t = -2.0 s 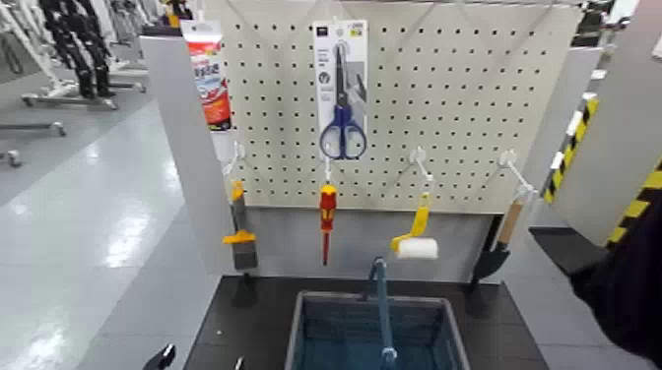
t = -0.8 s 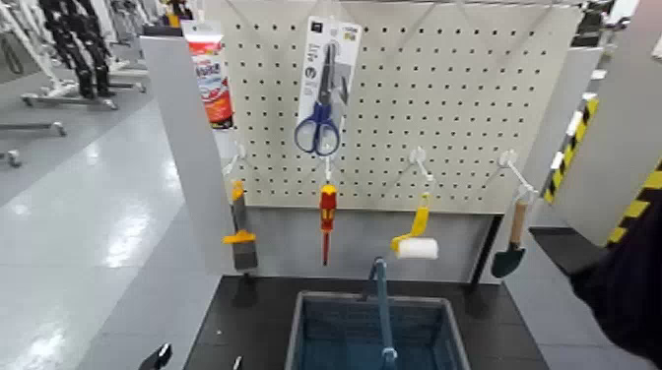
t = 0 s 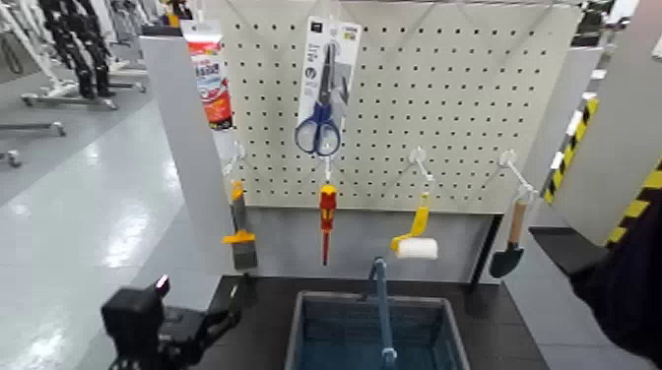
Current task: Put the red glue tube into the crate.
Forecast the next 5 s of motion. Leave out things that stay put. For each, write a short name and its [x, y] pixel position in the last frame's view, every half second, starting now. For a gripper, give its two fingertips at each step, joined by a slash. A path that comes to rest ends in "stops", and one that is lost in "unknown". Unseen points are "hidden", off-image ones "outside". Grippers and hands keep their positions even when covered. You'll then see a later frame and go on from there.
red and white glue tube: [212, 88] [212, 88] [212, 88] [212, 88] [212, 88] [216, 86] [222, 83] [224, 75] [252, 58] [304, 81] [335, 146]
robot's left gripper: [169, 284]/[238, 293] [168, 212]/[232, 224] [150, 158]/[211, 169] [171, 119]/[223, 134] [202, 100]/[241, 116] [231, 93]/[251, 102] [242, 93]/[246, 94] [242, 88]/[245, 89] [272, 56]/[276, 58] [328, 93]/[332, 94] [356, 152]/[359, 153]

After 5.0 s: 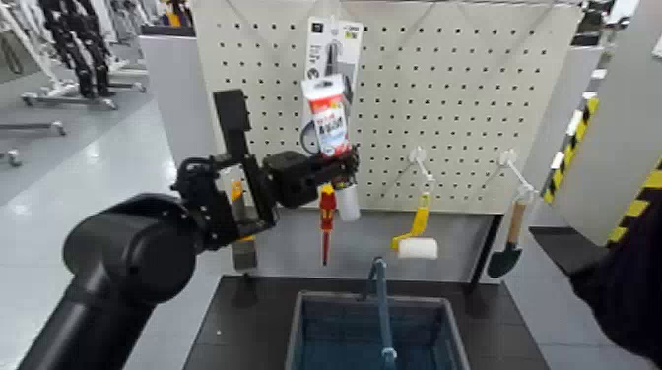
red and white glue tube: [335, 146] [339, 196] [336, 240] [336, 272] [340, 294] [342, 303] [351, 336] [349, 342] [334, 359] stops
robot's left gripper: [356, 152]/[359, 153] [359, 200]/[362, 201] [353, 244]/[356, 245] [353, 274]/[356, 275] [357, 296]/[360, 297] [358, 305]/[362, 307] [344, 303]/[365, 313] [332, 299]/[361, 315] [307, 274]/[345, 300] [247, 282]/[300, 308] [200, 325]/[263, 350]

